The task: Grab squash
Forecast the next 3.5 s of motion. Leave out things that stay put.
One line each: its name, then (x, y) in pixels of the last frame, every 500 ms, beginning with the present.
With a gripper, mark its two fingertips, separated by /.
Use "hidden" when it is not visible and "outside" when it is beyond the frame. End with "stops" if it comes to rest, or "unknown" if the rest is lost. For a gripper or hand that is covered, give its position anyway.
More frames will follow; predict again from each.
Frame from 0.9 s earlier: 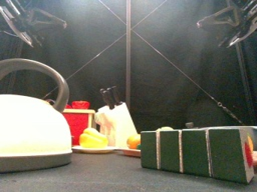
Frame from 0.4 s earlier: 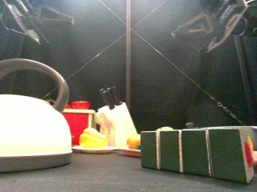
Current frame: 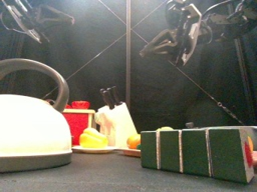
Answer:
robot's left gripper: (68, 16)/(68, 16) (67, 23)/(67, 23) (66, 23)/(66, 23) (68, 29)/(62, 19) (68, 30)/(62, 19) (67, 30)/(61, 19) (63, 22)/(54, 11) (63, 23)/(54, 12)
robot's right gripper: (145, 50)/(145, 50) (115, 91)/(116, 92) (98, 103)/(108, 114) (91, 112)/(103, 122) (84, 90)/(96, 105) (90, 105)/(103, 110) (88, 119)/(102, 121) (86, 134)/(99, 134)

